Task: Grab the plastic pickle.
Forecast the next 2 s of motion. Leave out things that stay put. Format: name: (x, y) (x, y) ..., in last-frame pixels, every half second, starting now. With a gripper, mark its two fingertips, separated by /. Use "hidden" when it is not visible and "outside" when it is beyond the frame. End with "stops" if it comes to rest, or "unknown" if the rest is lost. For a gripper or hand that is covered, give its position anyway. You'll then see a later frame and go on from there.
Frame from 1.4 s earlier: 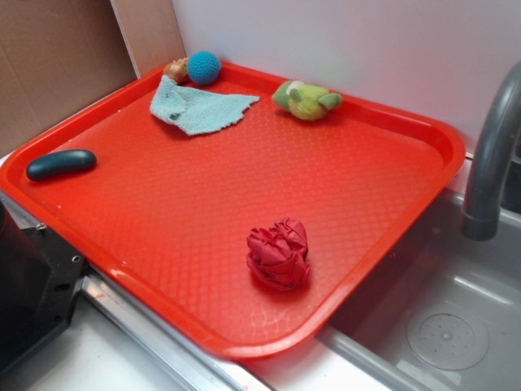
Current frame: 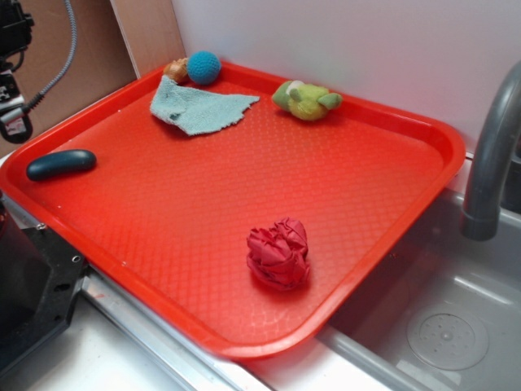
robot's right gripper: (21, 115)/(28, 139) (68, 107)/(78, 133) (64, 153)/(77, 184) (78, 161)/(89, 183) (79, 159)/(90, 179)

